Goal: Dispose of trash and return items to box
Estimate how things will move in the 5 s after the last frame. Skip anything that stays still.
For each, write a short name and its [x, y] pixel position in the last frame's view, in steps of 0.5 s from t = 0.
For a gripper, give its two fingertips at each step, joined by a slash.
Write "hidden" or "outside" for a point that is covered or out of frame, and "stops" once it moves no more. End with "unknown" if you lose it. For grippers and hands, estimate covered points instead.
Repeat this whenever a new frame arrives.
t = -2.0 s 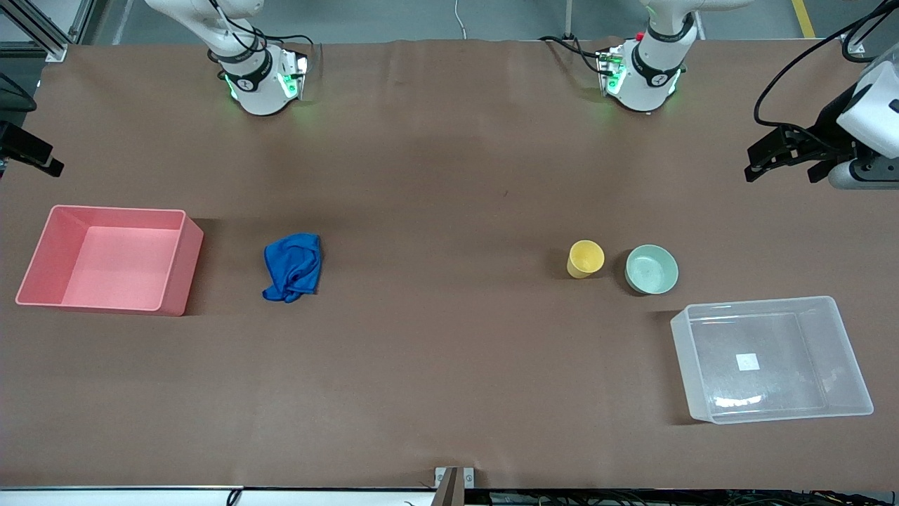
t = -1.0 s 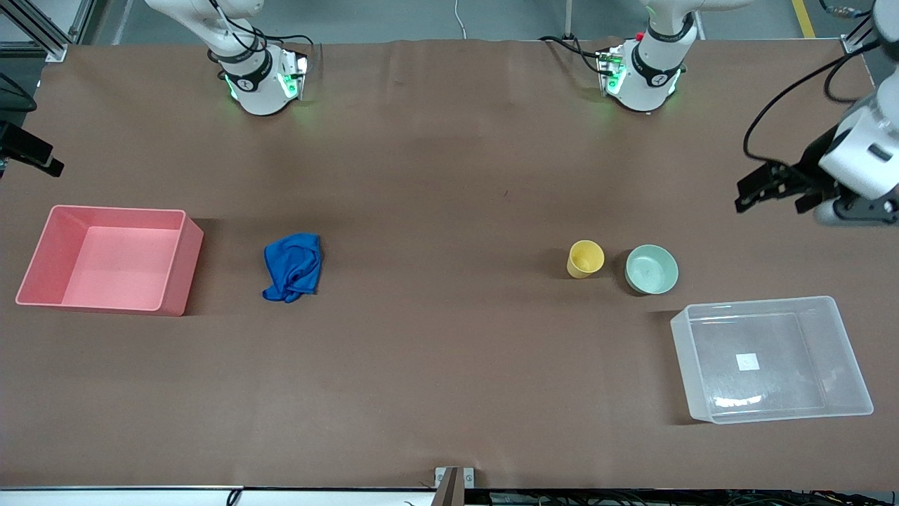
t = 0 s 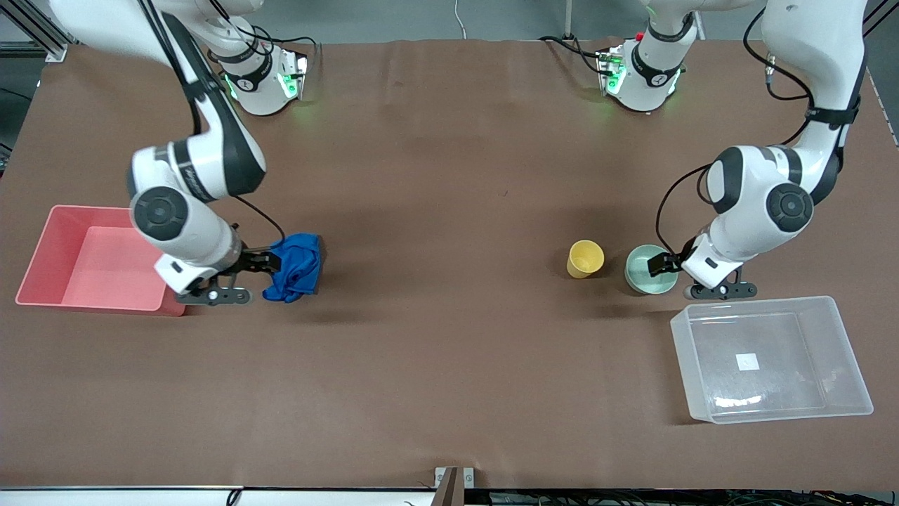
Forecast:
blue cloth: [292, 267] [292, 267] [292, 267] [291, 266] [268, 247] [160, 237] [112, 248] [128, 255] [143, 261] stops
green bowl: [652, 268] [652, 268] [652, 268] [646, 270] [673, 286] [725, 327] [741, 360] stops
robot's left gripper: [653, 273]/[690, 272] [651, 274]/[687, 273] [647, 270]/[675, 269] [662, 274]/[665, 274] [694, 290]/[696, 290] [759, 336]/[761, 336] [765, 369]/[767, 369] [757, 362]/[761, 362] [762, 369]/[795, 370] [768, 303]/[822, 311] [688, 247]/[734, 256]
robot's right gripper: [225, 270]/[269, 270] [258, 270]/[296, 269] [274, 272]/[307, 270] [287, 271]/[294, 271] [268, 253]/[273, 254] [145, 241]/[151, 241] [108, 256]/[113, 255] [131, 259]/[137, 258] [108, 256]/[140, 252] [85, 235]/[133, 245] outside/[55, 192]

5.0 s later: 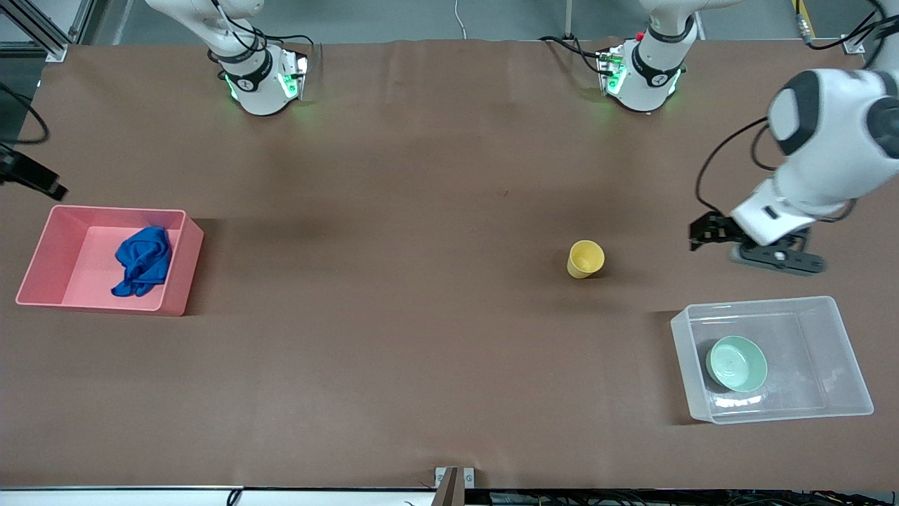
yellow cup: [584, 259] [584, 259] [584, 259] [584, 258] [584, 255] [603, 265] [669, 298] [710, 318] [751, 339] [737, 345] [736, 354]
robot's left gripper: [693, 248]/[740, 257] [625, 246]/[665, 254] [594, 254]/[631, 264] [582, 252]/[613, 262] [594, 257]/[602, 260] [613, 269]/[615, 270] [687, 306]/[689, 306] [774, 343]/[776, 343] [771, 347]/[772, 347] [750, 348]/[751, 348] [748, 358]/[753, 359]
robot's right gripper: [5, 180]/[61, 195] outside/[38, 175] outside/[47, 180] outside/[47, 180] outside/[47, 180] outside/[47, 180] outside/[48, 180] outside/[48, 180] outside/[55, 179] stops

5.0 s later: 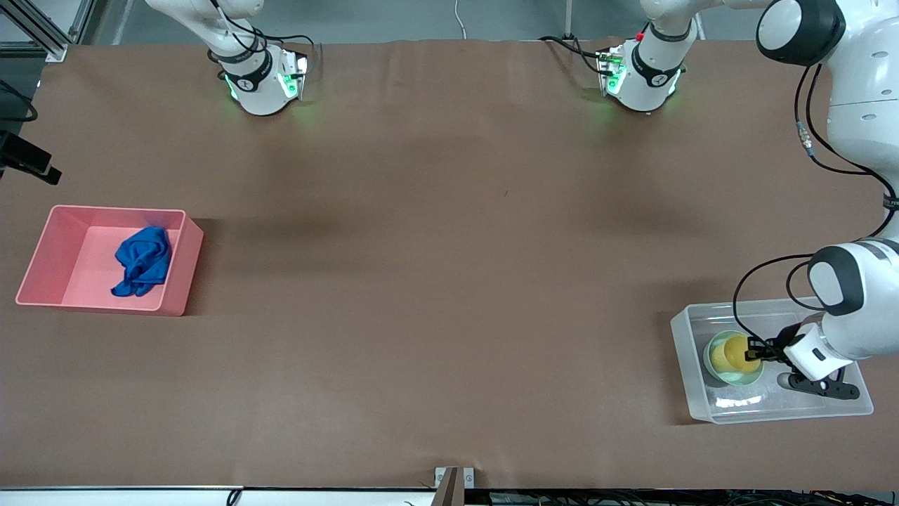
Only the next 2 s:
robot's left gripper: [748, 357]/[752, 358] [764, 368]/[794, 373] [751, 327]/[801, 339] [745, 250]/[802, 260] [771, 226]/[833, 236]

